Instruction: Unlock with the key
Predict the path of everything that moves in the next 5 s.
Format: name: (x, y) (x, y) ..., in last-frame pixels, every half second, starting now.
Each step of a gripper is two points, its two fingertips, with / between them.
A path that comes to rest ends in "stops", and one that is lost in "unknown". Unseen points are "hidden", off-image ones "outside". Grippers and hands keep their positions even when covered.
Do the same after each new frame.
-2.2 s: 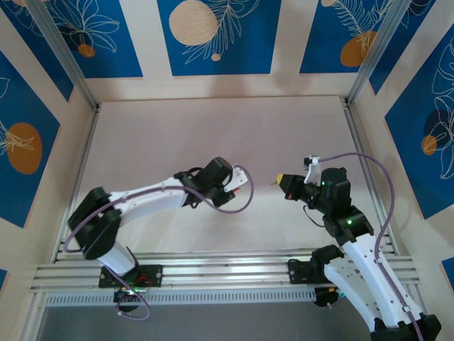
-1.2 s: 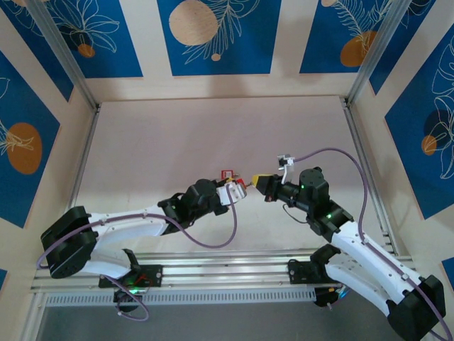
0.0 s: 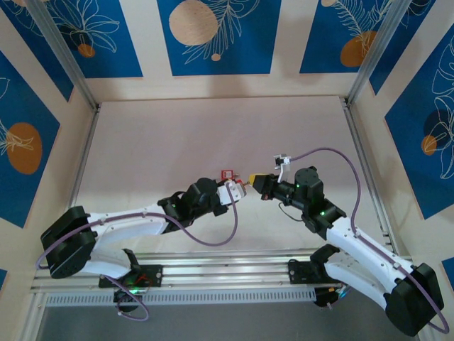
red padlock: (234, 185) (232, 186) (231, 187) (229, 187) (230, 186) (233, 179) (237, 178) (240, 180) (242, 181) stops
small metal key: (248, 183) (245, 184) (243, 185) (237, 186) (239, 185) (245, 181) (249, 181) (253, 183) (255, 185) stops
robot's left gripper: (234, 186)/(237, 193) (234, 187)/(237, 194) (231, 188)/(235, 196) (229, 190)/(232, 197) (227, 189)/(231, 196) (232, 181)/(235, 188) (233, 179)/(233, 185) (239, 177)/(238, 181) (242, 179)/(241, 183) stops
robot's right gripper: (250, 177)/(251, 177) (249, 177)/(249, 177) (245, 179)/(245, 179) (237, 182)/(237, 182) (234, 183)/(236, 182) (266, 173)/(273, 171) (270, 177)/(278, 178) (267, 178)/(271, 179) (258, 181)/(262, 181) stops

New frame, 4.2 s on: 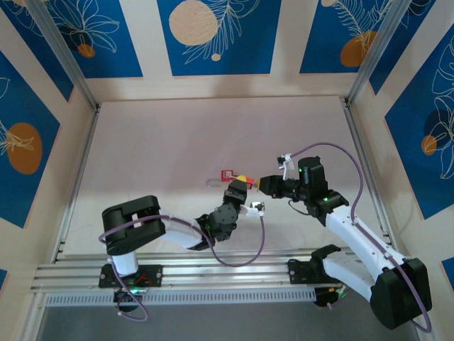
red padlock: (243, 182) (243, 182) (244, 183) (244, 184) (243, 185) (243, 187) (245, 185) (249, 182) (251, 181) stops
robot's left gripper: (243, 179)/(242, 183) (243, 180)/(242, 184) (243, 181)/(242, 184) (244, 181)/(243, 185) (243, 183)/(242, 187) (244, 185)/(242, 189) (244, 182)/(243, 185) (249, 179)/(249, 183) (250, 181)/(250, 184) (249, 180)/(248, 189) (220, 154)/(228, 178)
robot's right gripper: (257, 182)/(261, 182) (257, 181)/(262, 181) (258, 180)/(263, 180) (257, 185)/(263, 185) (259, 190)/(265, 189) (258, 189)/(265, 189) (261, 179)/(271, 183) (261, 178)/(262, 189) (256, 181)/(257, 188) (258, 181)/(258, 186) (268, 180)/(269, 185)

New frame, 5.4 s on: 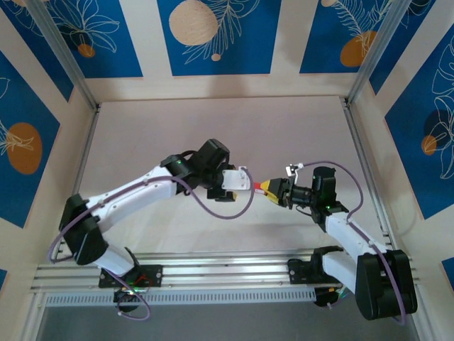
robot's left gripper: (235, 178)/(234, 194) (243, 180)/(243, 190) (248, 186)/(248, 191) (248, 187)/(248, 188) (245, 185)/(245, 186) (240, 173)/(238, 191) (237, 171)/(238, 187) (240, 178)/(241, 195) (238, 179)/(238, 200) (246, 184)/(246, 201) (246, 187)/(246, 200)
robot's right gripper: (262, 186)/(263, 190) (260, 189)/(262, 193) (259, 189)/(261, 193) (260, 188)/(262, 192) (261, 188)/(263, 192) (261, 188)/(263, 192) (261, 189)/(263, 193) (256, 189)/(261, 188) (249, 193)/(255, 189) stops

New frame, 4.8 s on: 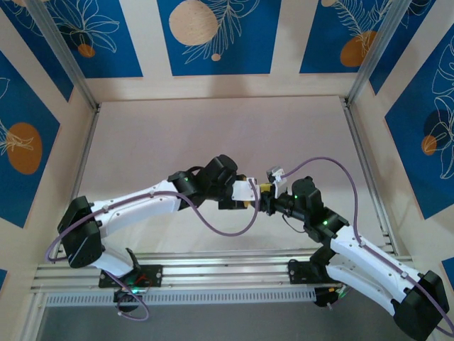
red padlock: (250, 189) hidden hidden hidden hidden (243, 181) (245, 181) (245, 179) (244, 178) (243, 179) (242, 182)
robot's left gripper: (247, 186)/(247, 201) (245, 190)/(245, 197) (245, 191)/(245, 196) (247, 187)/(247, 191) (241, 184)/(241, 188) (242, 182)/(242, 185) (246, 179)/(246, 183) (246, 179)/(247, 183) (241, 166)/(247, 186) (230, 160)/(238, 186) (238, 179)/(239, 203)
robot's right gripper: (249, 193)/(255, 188) (249, 194)/(255, 190) (249, 194)/(255, 191) (251, 191)/(260, 187) (264, 181)/(275, 182) (262, 173)/(266, 184) (255, 177)/(257, 183) (255, 177)/(256, 180) (256, 177)/(257, 179) (251, 181)/(253, 180) (250, 185)/(253, 184)

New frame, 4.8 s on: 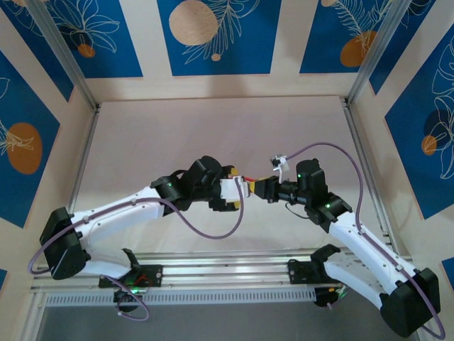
red padlock: (243, 180) (240, 184) hidden hidden hidden hidden hidden hidden (223, 204) stops
robot's left gripper: (237, 176)/(239, 200) (239, 176)/(241, 199) (242, 185)/(242, 200) (242, 184)/(242, 198) (242, 187)/(242, 197) (231, 196)/(232, 206) (226, 214)/(226, 222) (229, 205)/(229, 214) (229, 196)/(230, 206) (227, 181)/(229, 206) (198, 147)/(220, 169)
robot's right gripper: (251, 184)/(254, 182) (246, 189)/(248, 187) (244, 190)/(247, 189) (245, 190)/(248, 189) (244, 190)/(248, 188) (258, 183)/(269, 180) (272, 183)/(284, 185) (273, 185)/(284, 187) (274, 184)/(285, 187) (274, 184)/(288, 187) (270, 175)/(294, 174)

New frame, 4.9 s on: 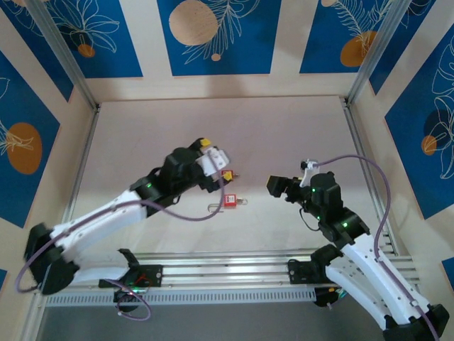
robot's left gripper: (211, 145)/(228, 170) (148, 166)/(174, 174) (144, 167)/(168, 172) (143, 162)/(168, 167) (148, 162)/(173, 169) (143, 160)/(168, 165) (138, 161)/(164, 164) (135, 161)/(161, 164) (131, 162)/(156, 162) (130, 163)/(155, 163) (134, 162)/(159, 163)
robot's right gripper: (271, 177)/(294, 178) (279, 177)/(304, 171) (280, 172)/(304, 166) (282, 166)/(305, 161) (283, 160)/(306, 157) (287, 158)/(310, 157) stops

